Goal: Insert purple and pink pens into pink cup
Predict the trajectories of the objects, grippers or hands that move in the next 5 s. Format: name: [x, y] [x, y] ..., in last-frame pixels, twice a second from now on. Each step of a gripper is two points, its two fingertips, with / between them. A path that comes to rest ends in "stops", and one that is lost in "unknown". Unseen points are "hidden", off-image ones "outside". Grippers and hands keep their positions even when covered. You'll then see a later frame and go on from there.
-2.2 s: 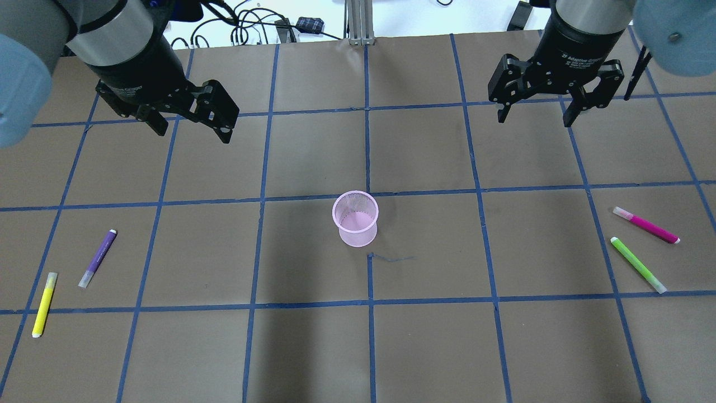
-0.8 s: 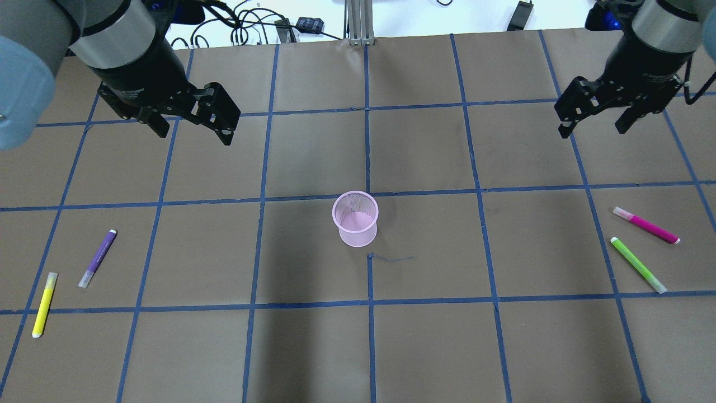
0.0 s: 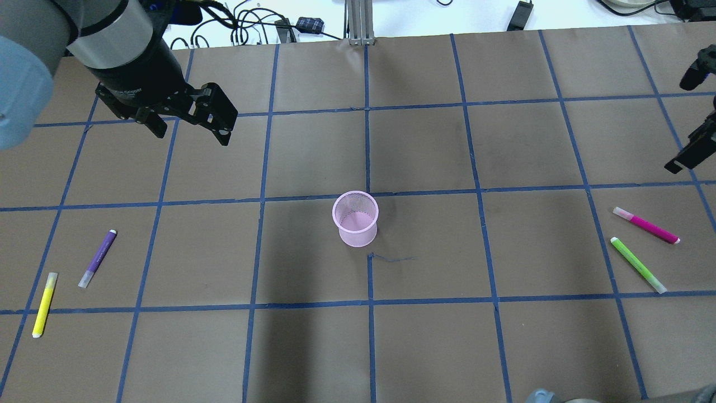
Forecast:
pink pen: [647, 225] [647, 225] [647, 225] [647, 225] [647, 225] [647, 226] [645, 194] [644, 153] [548, 120] [471, 128] [410, 150]
purple pen: [97, 259] [97, 259] [97, 259] [97, 259] [97, 259] [97, 259] [97, 259] [97, 259] [97, 259] [93, 252] [86, 244]
robot's left gripper: [167, 134]/[225, 140] [142, 157]/[197, 159] [95, 183]/[143, 185] [75, 198]/[113, 209] [71, 205]/[103, 222] [81, 214]/[110, 231] [92, 221]/[120, 238] [94, 231]/[119, 245] [100, 236]/[117, 245] [107, 239]/[112, 242] [100, 228]/[105, 231]
robot's right gripper: [668, 167]/[692, 139] [686, 195]/[695, 161] [678, 218]/[681, 186] [666, 234]/[669, 203] [663, 245]/[666, 216] [668, 243]/[670, 228] [688, 233]/[688, 226] [684, 167]/[685, 159] [580, 122]/[581, 114] [475, 123]/[476, 115] [435, 155]/[435, 146]

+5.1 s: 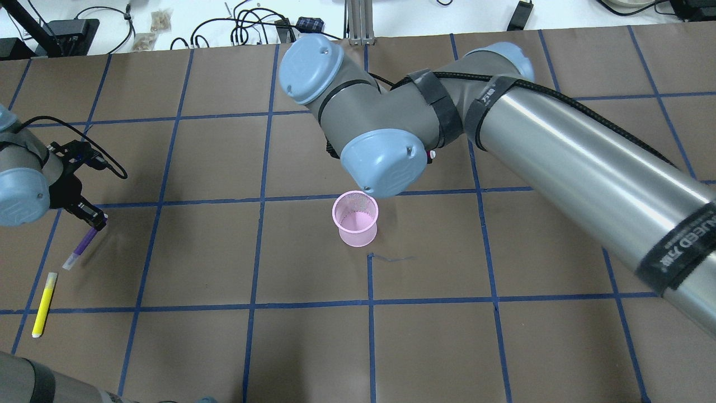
pink pen: [397, 154] [384, 182] [374, 205] [368, 212] [363, 216] stops
purple pen: [85, 242] [88, 235] [97, 235] [103, 231] [110, 225] [133, 209] [218, 182] [298, 158] [321, 166] [345, 174] [353, 184]
robot's left gripper: [97, 224]/[103, 227] [98, 217]/[104, 220] [108, 217]/[113, 219] [109, 217]/[114, 220] [113, 213]/[118, 216] [138, 191]/[143, 194] [219, 154]/[224, 156] [307, 132]/[314, 135] [351, 136]/[359, 139] [353, 152]/[361, 154] [352, 164]/[360, 166]
robot's right gripper: [428, 161]/[429, 152] [414, 182]/[414, 173] [398, 201]/[398, 192] [395, 212]/[394, 203] [389, 221]/[388, 189] [422, 185]/[430, 138] [505, 135]/[540, 99] [514, 116]/[567, 99] [499, 104]/[552, 99] [505, 100]/[561, 99] [505, 93]/[562, 93]

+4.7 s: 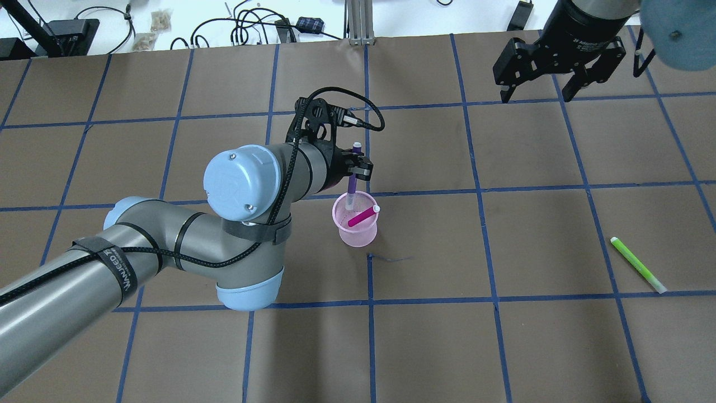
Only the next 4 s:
purple pen: [354, 177] [353, 189] [352, 198] [351, 204] [350, 211] stops
robot's left gripper: [353, 155]/[361, 157] [351, 169]/[359, 171] [353, 176]/[360, 178] [352, 177]/[361, 179] [338, 171]/[368, 178] [324, 136]/[363, 141] [250, 113]/[298, 114] [176, 119]/[231, 124] [169, 121]/[225, 121]
robot's right gripper: [505, 98]/[562, 98] [506, 92]/[563, 92] [504, 98]/[563, 101] [502, 132]/[562, 136] [503, 138]/[564, 140] [499, 139]/[561, 139] [499, 136]/[560, 136] stops

